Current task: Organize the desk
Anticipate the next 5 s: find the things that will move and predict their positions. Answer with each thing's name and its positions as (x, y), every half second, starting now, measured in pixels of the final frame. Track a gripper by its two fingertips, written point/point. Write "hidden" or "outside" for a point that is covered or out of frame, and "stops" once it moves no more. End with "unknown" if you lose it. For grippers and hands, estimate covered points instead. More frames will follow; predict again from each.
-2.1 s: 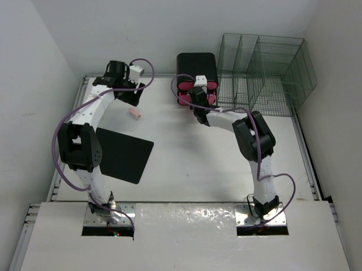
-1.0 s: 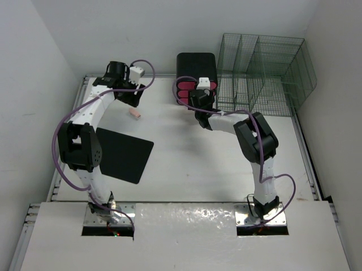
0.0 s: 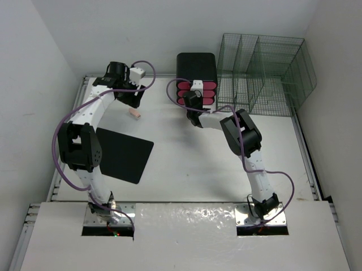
pink drawer with black knob: (196, 99) (197, 105) (197, 109) stops
robot's left gripper: (128, 100)/(139, 106) (131, 110)/(144, 116) (131, 109)/(144, 113) (131, 113)/(142, 116) (133, 113)/(143, 116) (133, 112)/(142, 116) (135, 114)/(144, 118) (183, 99)/(191, 108) (190, 103)/(199, 110) (191, 104)/(201, 108) (189, 105)/(202, 108)
robot's right gripper: (195, 101)/(198, 101) (195, 110)/(199, 111) (194, 120)/(200, 120) (196, 127)/(206, 127) (198, 125)/(209, 125) (200, 126)/(210, 125) (204, 123)/(215, 122) (222, 118)/(235, 121) (226, 122)/(239, 125) stops

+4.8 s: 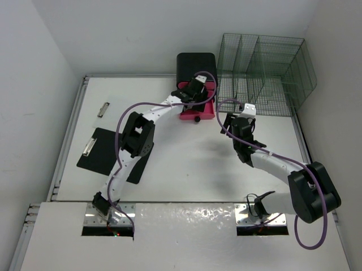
small pink eraser: hidden (194, 110) (194, 110) (194, 110) (194, 110) (194, 109) (193, 106) (193, 102) hidden hidden hidden
pink drawer with black knob: (197, 110) (197, 110) (196, 110) (196, 110) (196, 110) (196, 109) (196, 107) (196, 103) (196, 99) stops
robot's left gripper: (191, 106)/(201, 108) (188, 105)/(204, 109) (189, 105)/(204, 111) (190, 98)/(205, 107) (163, 98)/(179, 107) (104, 100)/(123, 101) (100, 100)/(119, 101) (99, 102)/(118, 103) (100, 104)/(118, 106) (98, 109)/(117, 111) (96, 112)/(113, 113)
robot's right gripper: (226, 123)/(239, 126) (226, 123)/(239, 126) (216, 124)/(233, 125) (222, 122)/(225, 122) (208, 118)/(215, 118) (190, 125)/(199, 124) (193, 119)/(198, 119) (193, 108)/(198, 108) (194, 103)/(198, 103) (191, 103)/(202, 103) (191, 112)/(202, 111)

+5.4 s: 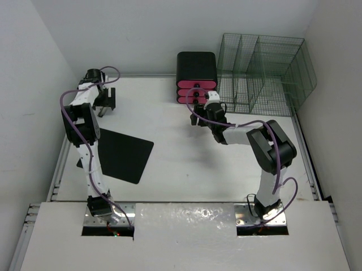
white clipboard: (128, 117) (129, 117) (130, 118) (133, 116) (139, 111) (137, 103) (145, 111) (150, 119) (154, 121) (163, 125) (175, 106)
robot's left gripper: (98, 110)/(113, 110) (104, 112)/(108, 112) (104, 112)/(108, 112) (103, 109)/(106, 110) (110, 99)/(113, 101) (107, 88)/(110, 90) (117, 87)/(120, 90) (129, 92)/(132, 95) (131, 92)/(133, 96) (124, 87)/(138, 102) (94, 85)/(114, 92)
robot's right gripper: (192, 116)/(203, 115) (191, 114)/(202, 113) (192, 114)/(204, 113) (193, 114)/(204, 114) (176, 98)/(186, 93) (166, 96)/(174, 91) (159, 97)/(168, 90) (152, 105)/(158, 98) (153, 108)/(153, 108) (164, 116)/(164, 116) (177, 102)/(177, 102)

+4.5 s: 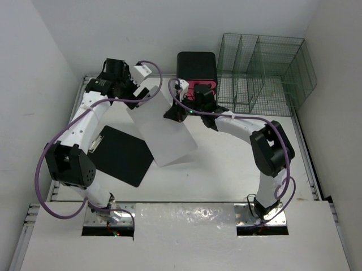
white clipboard: (162, 126) (174, 107) (196, 85) (228, 58) (239, 45) (234, 51) (230, 63) (230, 66) (231, 66) (231, 66) (236, 60)
robot's left gripper: (124, 87)/(138, 102) (94, 85)/(114, 92) (99, 90)/(118, 97) (100, 91)/(119, 97) (99, 92)/(118, 98) (98, 95)/(118, 101) (98, 96)/(117, 102) stops
robot's right gripper: (164, 116)/(164, 116) (177, 102)/(177, 102) (199, 80)/(199, 80) (235, 49)/(235, 49) (245, 35)/(245, 35) (235, 43)/(235, 43) (233, 57)/(233, 57) (232, 58)/(238, 58) (233, 37)/(237, 36) (235, 43)/(235, 43) (240, 42)/(240, 42)

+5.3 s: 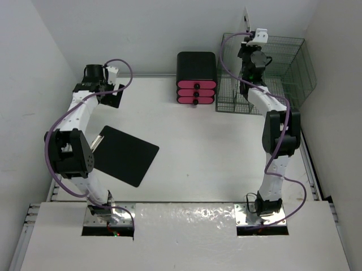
white clipboard: (243, 51) (241, 58) (239, 65) stops
black clipboard: (121, 156) (121, 156) (121, 156) (121, 156) (121, 156) (122, 154) (125, 149) (132, 147) (140, 145) stops
robot's left gripper: (99, 99)/(117, 104) (98, 99)/(117, 105) (98, 101)/(117, 106) (91, 130)/(109, 133) (93, 139)/(104, 140) (98, 143)/(98, 143) (102, 142)/(102, 142) (113, 133)/(113, 133) (124, 126)/(124, 126) (127, 125)/(127, 125) (124, 118)/(130, 123)
robot's right gripper: (247, 36)/(247, 36) (244, 50)/(244, 50) (236, 60)/(246, 61) (233, 60)/(253, 62) (228, 75)/(247, 75) (230, 76)/(249, 76) (208, 84)/(226, 78) (174, 107)/(186, 93) (153, 121)/(160, 109) (147, 134)/(151, 126) (149, 136)/(149, 136)

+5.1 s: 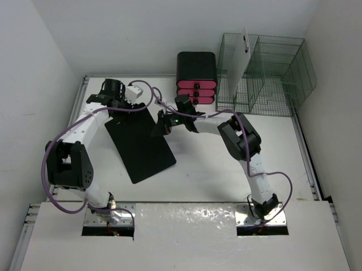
black clipboard: (140, 143) (152, 116) (171, 79) (187, 71) (183, 92) (180, 105) (179, 110) (177, 113) (182, 110) (193, 87) (196, 63)
robot's left gripper: (122, 117)/(131, 123) (101, 99)/(120, 107) (86, 99)/(107, 103) (92, 100)/(112, 105) (141, 64)/(156, 80) (155, 81)/(161, 95) (157, 95)/(158, 98) (159, 97)/(159, 99) (149, 83)/(159, 100) (105, 75)/(125, 84) (111, 79)/(130, 88)
robot's right gripper: (150, 135)/(150, 135) (156, 113)/(156, 113) (173, 71)/(173, 71) (189, 67)/(189, 67) (183, 93)/(183, 93) (180, 98)/(180, 98) (179, 104)/(181, 102) (169, 96)/(169, 96) (177, 101)/(177, 101) (190, 83)/(190, 83) (218, 30)/(218, 30)

